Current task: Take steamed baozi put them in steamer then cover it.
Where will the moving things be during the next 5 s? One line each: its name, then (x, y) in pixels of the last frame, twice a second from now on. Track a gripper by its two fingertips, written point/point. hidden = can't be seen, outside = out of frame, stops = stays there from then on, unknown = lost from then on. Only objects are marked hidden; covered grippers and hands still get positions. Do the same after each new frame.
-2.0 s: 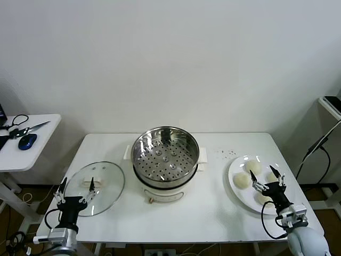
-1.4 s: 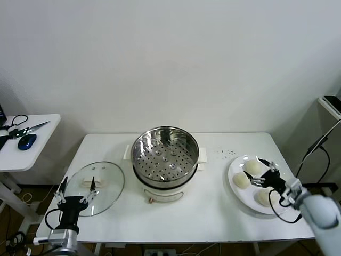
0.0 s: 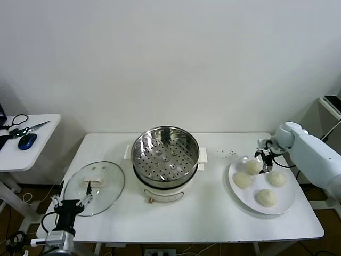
white baozi: (254, 167) (254, 167) (254, 165) (239, 141) (201, 118) (171, 133) (166, 144) stops
robot's left gripper: (63, 181)/(89, 180) (63, 181)/(89, 181) (63, 181)/(89, 181) (64, 182)/(90, 183) (67, 183)/(92, 184) (67, 183)/(93, 185) (67, 184)/(93, 186) (68, 184)/(93, 186) (68, 183)/(94, 185) (69, 186)/(95, 188) (69, 188)/(95, 189)
robot's right gripper: (255, 160)/(259, 176) (253, 162)/(257, 176) (251, 156)/(256, 170) (225, 125)/(234, 138) (180, 118)/(194, 126) (159, 138)/(175, 140) (160, 147)/(176, 148) (160, 142)/(179, 144) (188, 122)/(202, 136) (235, 144)/(242, 162) (244, 169)/(249, 187)

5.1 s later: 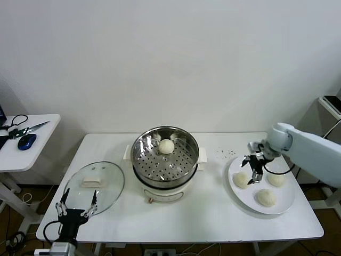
white baozi: (242, 180) (242, 180) (242, 180) (235, 154) (203, 127) (168, 135) (155, 152) (153, 162) stops
robot's left gripper: (69, 188)/(95, 190) (68, 190)/(94, 191) (68, 191)/(94, 193) (70, 190)/(96, 192) (75, 187)/(101, 190) (76, 186)/(102, 189) (75, 187)/(101, 189) (76, 186)/(101, 189) (76, 184)/(102, 187) (74, 186)/(100, 189) (71, 189)/(97, 192)
robot's right gripper: (244, 171)/(249, 188) (242, 173)/(246, 190) (242, 173)/(246, 187) (234, 140)/(236, 154) (191, 115)/(193, 129) (158, 135)/(161, 150) (152, 153)/(155, 167) (152, 151)/(157, 168) (178, 137)/(183, 154) (230, 152)/(236, 171) (257, 181)/(265, 200)

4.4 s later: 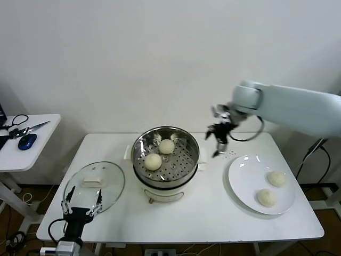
white baozi: (266, 197) (266, 197) (266, 197) (266, 197) (258, 177) (243, 157) (196, 142) (174, 160) (170, 168) (170, 172) (170, 172)
robot's left gripper: (75, 186)/(100, 189) (72, 189)/(98, 192) (70, 190)/(96, 193) (71, 191)/(97, 193) (72, 191)/(98, 193) (72, 190)/(98, 193) (72, 194)/(97, 197) (71, 197)/(97, 200) (72, 197)/(98, 200) (72, 196)/(97, 199) (71, 193)/(97, 197)
robot's right gripper: (221, 146)/(227, 165) (254, 176)/(262, 196) (262, 187)/(270, 207) (264, 190)/(272, 208) (260, 184)/(268, 198) (231, 137)/(244, 148) (180, 137)/(196, 141) (163, 165)/(180, 165) (161, 175)/(180, 173) (161, 160)/(183, 161) (203, 129)/(217, 144)

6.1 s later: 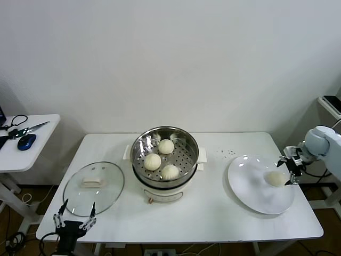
white baozi: (276, 179) (276, 179) (276, 179) (275, 177) (245, 164) (215, 151) (185, 138) (181, 154) stops
robot's left gripper: (68, 198)/(94, 201) (68, 200)/(94, 203) (69, 199)/(95, 202) (68, 199)/(94, 202) (74, 196)/(99, 200) (84, 193)/(109, 197) (87, 190)/(112, 195) (87, 190)/(112, 195) (87, 189)/(112, 194) (84, 187)/(109, 192) (82, 184)/(107, 189)
robot's right gripper: (280, 168)/(287, 187) (278, 169)/(284, 187) (273, 172)/(280, 189) (274, 172)/(280, 186) (254, 144)/(259, 158) (212, 121)/(216, 135) (183, 135)/(187, 148) (180, 149)/(184, 163) (180, 148)/(185, 165) (176, 132)/(179, 149) (178, 110)/(174, 129)

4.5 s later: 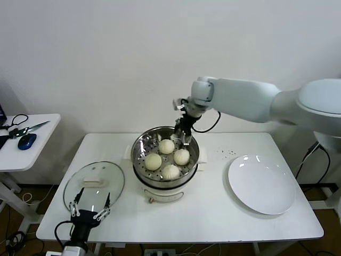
glass lid with white handle: (94, 189) (94, 189) (94, 189) (94, 189) (94, 189) (94, 189) (93, 188) (92, 188) (85, 186) (76, 176) (86, 162)
robot's left gripper: (84, 187)/(109, 192) (82, 184)/(107, 189) (78, 184)/(104, 189) (79, 178)/(97, 191) (90, 177)/(95, 191) (92, 170)/(94, 183) (91, 164)/(94, 177) (92, 166)/(94, 173) (90, 168)/(90, 169) (73, 157)/(74, 158) (83, 133)/(83, 134)
robot's right gripper: (176, 132)/(179, 149) (178, 110)/(174, 129) (201, 107)/(187, 121) (231, 122)/(213, 130) (253, 143)/(235, 148) (260, 154)/(242, 158) (260, 157)/(242, 162) (258, 160)/(240, 165) (258, 160)/(240, 165) stops

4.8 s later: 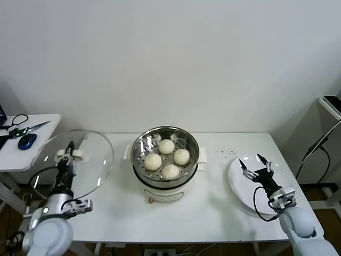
glass lid with white handle: (71, 165) (109, 158) (146, 150) (158, 152) (165, 153) stops
robot's left gripper: (71, 142)/(72, 143) (110, 126)/(111, 127) (146, 126)/(146, 128) (164, 130)/(164, 131) (165, 131)/(165, 132) (164, 132)/(164, 133) (164, 132)/(164, 134) (163, 132)/(163, 134) (162, 130)/(163, 135) (159, 129)/(161, 144) (142, 133)/(149, 150)
robot's right gripper: (258, 157)/(240, 163) (260, 158)/(242, 164) (264, 160)/(246, 165) (265, 162)/(247, 167) (265, 163)/(247, 168) (264, 164)/(246, 169) (263, 164)/(245, 170) (262, 165)/(244, 171) (262, 165)/(244, 171) (263, 164)/(246, 170) (265, 163)/(247, 169)

